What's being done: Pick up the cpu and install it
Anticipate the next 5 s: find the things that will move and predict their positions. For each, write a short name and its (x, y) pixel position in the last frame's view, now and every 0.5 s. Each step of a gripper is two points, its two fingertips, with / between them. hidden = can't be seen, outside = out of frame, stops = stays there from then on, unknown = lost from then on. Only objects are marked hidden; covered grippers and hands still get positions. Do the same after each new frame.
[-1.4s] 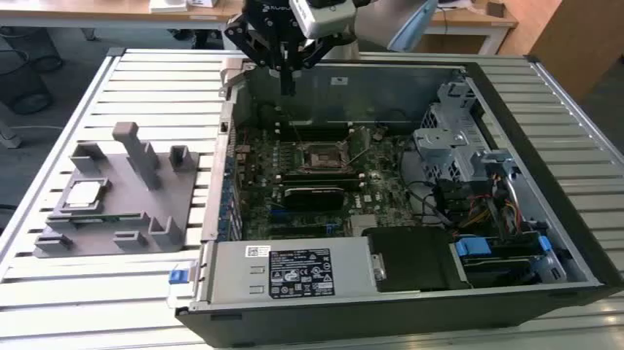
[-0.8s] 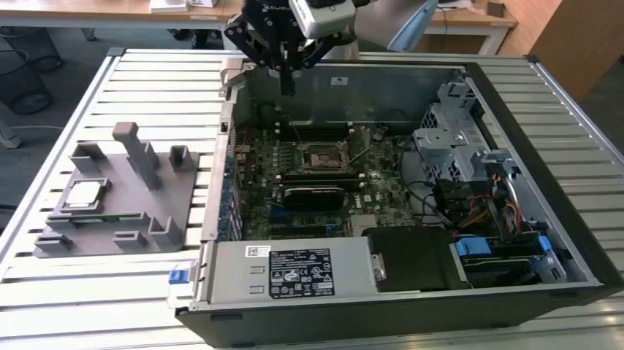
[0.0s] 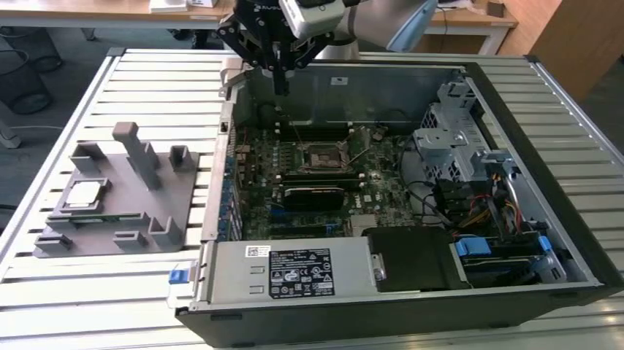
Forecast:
gripper: (281, 108)/(281, 108) (275, 108)/(275, 108) (269, 108)/(268, 108) (262, 108)/(262, 108) (257, 108)/(256, 108) (252, 108)/(252, 108) (248, 109)/(248, 109) (246, 109)/(245, 109) (242, 109)/(242, 109) (240, 109)/(239, 109) (237, 109)/(237, 109)

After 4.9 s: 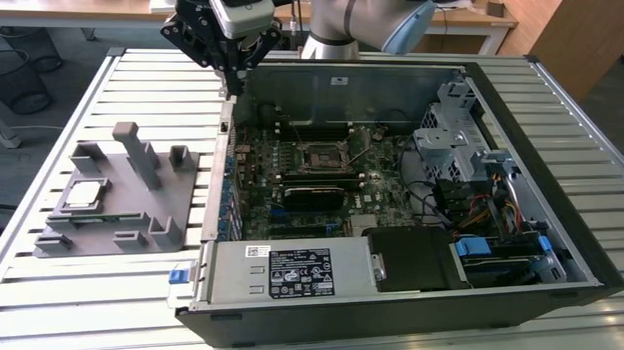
gripper: (238, 109)/(237, 109) (235, 109)/(235, 109) (232, 109)/(232, 109) (229, 110)/(229, 110) (226, 110)/(225, 110) (221, 110)/(220, 110) (213, 110)/(212, 110) (204, 111)/(204, 111) (194, 111)/(194, 111) (184, 111)/(184, 111) (177, 111)/(176, 111)

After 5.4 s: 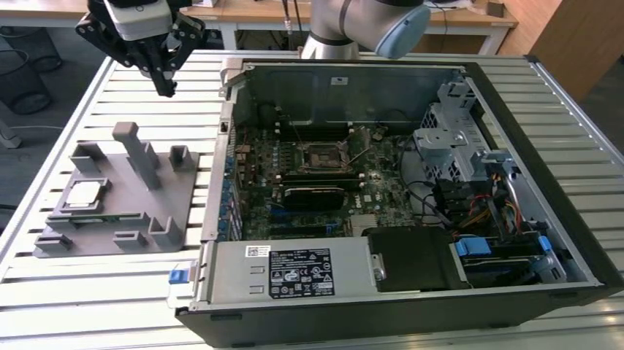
gripper: (172, 112)/(171, 112) (167, 112)/(167, 112) (167, 112)/(166, 112) (164, 112)/(164, 112) (156, 113)/(156, 113) (150, 115)/(150, 115) (140, 116)/(139, 116) (127, 118)/(127, 118) (116, 121)/(115, 121) (107, 122)/(106, 122) (104, 122)/(104, 122)

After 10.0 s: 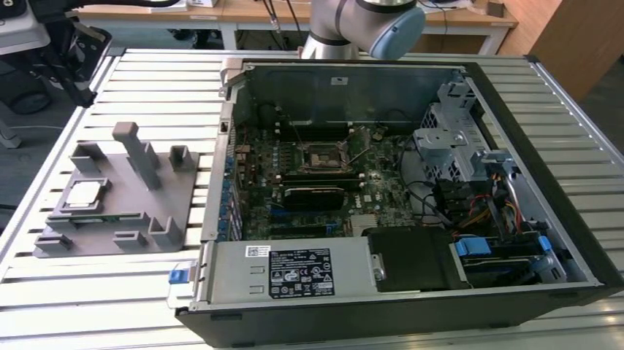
gripper: (95, 124)/(94, 124) (94, 124)/(94, 124) (93, 124)/(93, 124) (92, 124)/(92, 124) (91, 124)/(91, 124) (91, 125)/(90, 125) (88, 125)/(87, 125) (80, 127)/(80, 127) (67, 129)/(67, 129) (57, 129)/(56, 129) (50, 130)/(49, 130)

